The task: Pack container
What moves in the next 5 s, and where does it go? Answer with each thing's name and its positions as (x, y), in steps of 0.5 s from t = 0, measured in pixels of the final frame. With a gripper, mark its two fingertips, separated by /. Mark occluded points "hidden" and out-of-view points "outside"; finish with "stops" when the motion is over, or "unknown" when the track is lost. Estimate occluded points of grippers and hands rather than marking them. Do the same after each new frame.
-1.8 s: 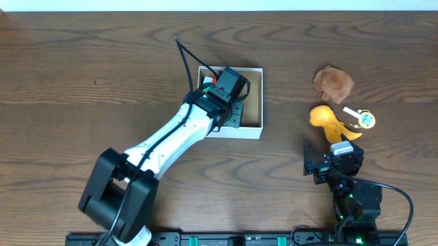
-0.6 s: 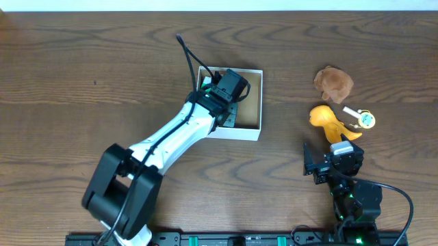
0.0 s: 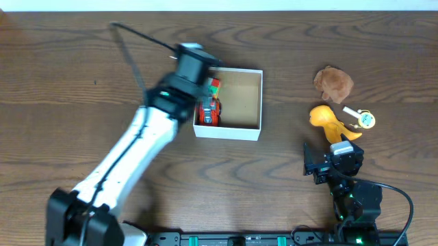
brown plush toy: (333, 84) (333, 84) (333, 84) (333, 84) (333, 84) (333, 84) (334, 82) (334, 81) (335, 77) (320, 57) (274, 46)
robot's left gripper: (173, 77)/(193, 77) (116, 78)/(150, 67) stops
robot's right gripper: (305, 144)/(340, 136) (305, 144)/(340, 136) (311, 133)/(350, 125) (328, 79)/(372, 73) (320, 66)/(357, 59) (325, 86)/(356, 74) (335, 89)/(352, 83) (329, 80)/(360, 69) (325, 87)/(350, 77) (334, 56)/(346, 51) (263, 56)/(273, 45)

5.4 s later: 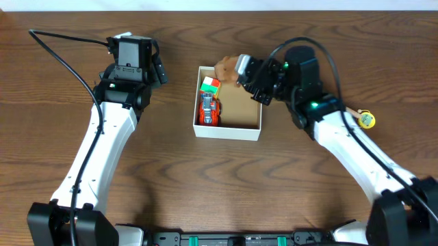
brown plush toy: (231, 71) (234, 77) (235, 79) (235, 82) (236, 85) (236, 90) (236, 91) (237, 92) (237, 94) (236, 92) (235, 91)
robot's right gripper: (237, 77)/(242, 66) (238, 82)/(243, 71) (239, 87)/(244, 77) (238, 91)/(246, 72) (236, 93)/(249, 65) (227, 93)/(239, 68) (238, 92)/(240, 89) (234, 100)/(234, 100) (233, 111)/(233, 111) (235, 109)/(235, 109) (234, 94)/(234, 94)

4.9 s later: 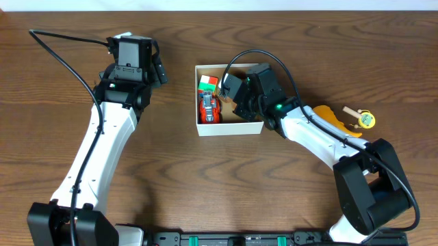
robot's right gripper: (234, 95)/(234, 95) (232, 101)/(232, 101) (237, 104)/(237, 104) (238, 96)/(239, 94) (233, 86)/(233, 86) (232, 96)/(232, 96) (235, 85)/(235, 85) (232, 70)/(249, 52) (304, 88)/(343, 72) (352, 100)/(391, 97) (342, 95)/(370, 103)

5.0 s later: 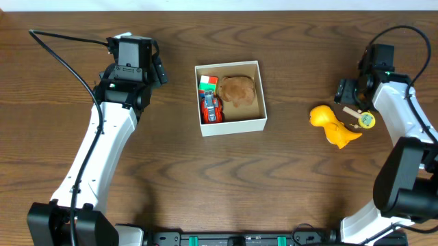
yellow rattle drum with wooden handle: (361, 118) (361, 118) (361, 118) hidden hidden hidden (348, 42) (255, 39) (233, 86) (236, 104) (238, 112)
robot's right gripper: (342, 95)/(370, 103) (346, 90)/(353, 111) (349, 103)/(350, 123) (355, 111)/(355, 118) (355, 112)/(355, 123) (352, 104)/(352, 105) (338, 50)/(339, 51) (256, 54)/(257, 52) (241, 95)/(241, 93) (246, 106)/(246, 104) (245, 118)/(246, 95)

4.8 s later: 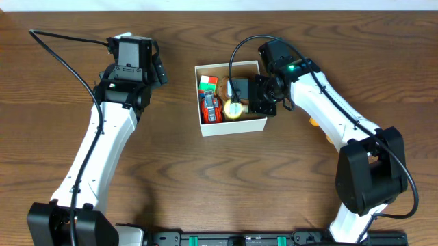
orange toy dinosaur: (333, 127) (333, 127) (333, 127) (333, 127) (333, 127) (289, 88) (254, 78) (236, 102) (234, 104) (235, 102) (239, 96)
robot's right gripper: (246, 115)/(247, 97) (247, 111)/(254, 84) (303, 108)/(330, 81) (322, 121)/(351, 107) (325, 128)/(326, 127) (297, 70)/(298, 70) (225, 81)/(225, 80) (231, 104)/(232, 97) (229, 106)/(232, 88) (233, 100)/(233, 99) (236, 87)/(236, 86)

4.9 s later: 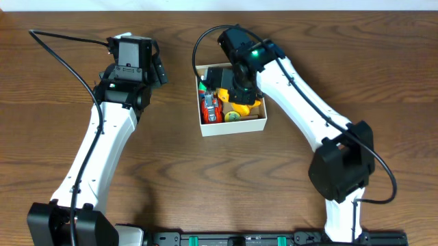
white cardboard box: (231, 98) (231, 98) (231, 98) (231, 98) (231, 98) (232, 98) (237, 99) (243, 99) stops
multicoloured puzzle cube: (208, 85) (208, 85) (208, 85) (208, 85) (208, 85) (208, 85) hidden hidden hidden hidden (220, 87)
red toy truck: (211, 107) (211, 107) (211, 107) (211, 107) (211, 107) (213, 108) (219, 109) (225, 110) stops
brown plush toy: hidden (236, 91) (236, 91) (236, 91) (236, 91) (236, 91) hidden hidden hidden hidden (247, 85)
yellow rattle drum with wooden handle: (239, 116) (239, 116) (239, 116) (239, 116) (239, 116) (240, 116) (248, 116) (256, 116) stops
orange toy dinosaur: (238, 100) (241, 80) (246, 89) (245, 84) (243, 79) (242, 77) (247, 89) (251, 102) (253, 107) stops
robot's right gripper: (237, 92)/(237, 92) (241, 77)/(241, 77) (247, 90)/(247, 90) (241, 102)/(241, 101) (239, 91)/(239, 90) (248, 76)/(248, 76) (248, 88)/(248, 88) (247, 113)/(246, 100) (239, 106)/(239, 88) (235, 102)/(237, 87) (260, 78)/(260, 78)

